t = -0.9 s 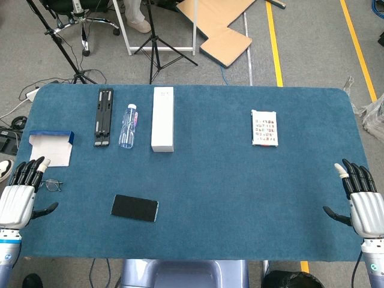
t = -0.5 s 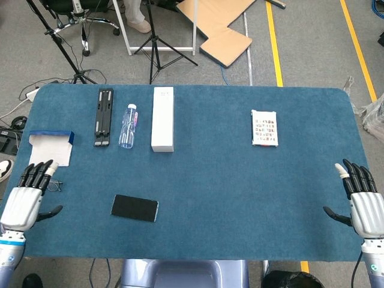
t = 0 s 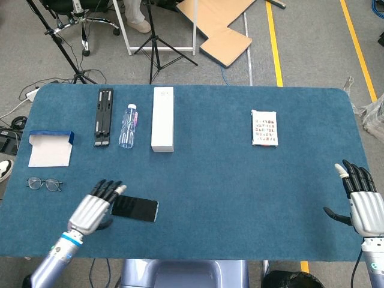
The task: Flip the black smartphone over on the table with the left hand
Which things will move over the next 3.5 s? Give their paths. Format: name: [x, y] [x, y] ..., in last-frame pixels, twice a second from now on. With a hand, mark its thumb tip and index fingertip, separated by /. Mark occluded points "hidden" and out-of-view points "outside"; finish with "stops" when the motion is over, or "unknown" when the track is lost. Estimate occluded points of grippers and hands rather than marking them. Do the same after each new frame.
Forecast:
black smartphone with blue back: [135, 208] [135, 208] [135, 208] [136, 205] [134, 206] [131, 206] [133, 194] [136, 185]
left robot hand: [112, 220]/[125, 186] [130, 223]/[145, 193] [134, 220]/[148, 190] [137, 217]/[150, 190] [134, 217]/[147, 195] [131, 216]/[144, 201] [134, 196]/[145, 186] [138, 181]/[150, 163]

